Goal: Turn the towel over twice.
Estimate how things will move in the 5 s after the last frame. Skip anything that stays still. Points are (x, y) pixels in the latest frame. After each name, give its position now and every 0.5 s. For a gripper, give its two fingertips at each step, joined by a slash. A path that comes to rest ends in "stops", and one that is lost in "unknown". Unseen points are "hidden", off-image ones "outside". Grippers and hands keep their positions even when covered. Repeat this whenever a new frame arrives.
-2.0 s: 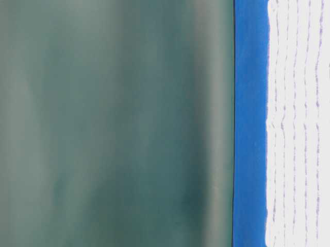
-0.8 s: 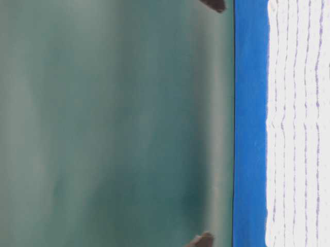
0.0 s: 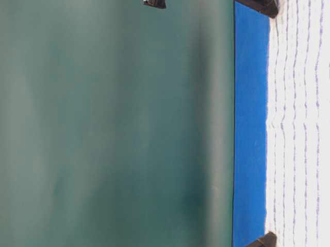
white towel with blue stripes: (304, 123) (303, 125) (284, 126) (233, 123) (183, 121) (193, 120) (232, 119) (275, 122) (302, 126) stops
left gripper: (275, 237)/(271, 233) (271, 235)/(268, 232) (230, 228)/(227, 225) (151, 217)/(148, 215) (106, 224)/(102, 222) (114, 226)/(109, 223) outside outside outside outside outside
right gripper: (277, 13)/(273, 17) (274, 13)/(270, 17) (233, 17)/(230, 20) (152, 25)/(149, 28) (99, 21)/(95, 25) (105, 11)/(102, 14) outside outside outside outside outside

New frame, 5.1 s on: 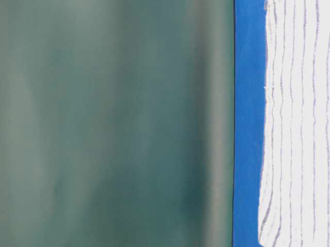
white towel with blue stripes: (302, 126) (302, 126) (302, 126) (302, 126) (302, 126) (302, 126) (294, 125) (254, 121) (214, 117) (176, 117) (200, 119)
left gripper: outside outside outside outside (258, 231)/(253, 226) (275, 231)/(271, 227) (261, 232)/(257, 228) (204, 225)/(200, 222) (148, 218)/(144, 215) (110, 228)/(106, 225) outside
right gripper: outside outside (168, 0)/(164, 1) (217, 4)/(212, 8) (260, 11)/(255, 16) (277, 9)/(273, 14) (262, 10)/(258, 15) (203, 13)/(200, 18) (145, 16)/(141, 20) (106, 4)/(102, 6) outside

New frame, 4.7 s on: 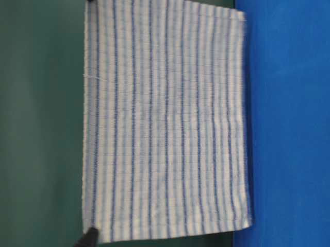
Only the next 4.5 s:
white towel with blue stripes: (164, 117) (216, 119) (270, 121) (297, 123) (299, 123) stops

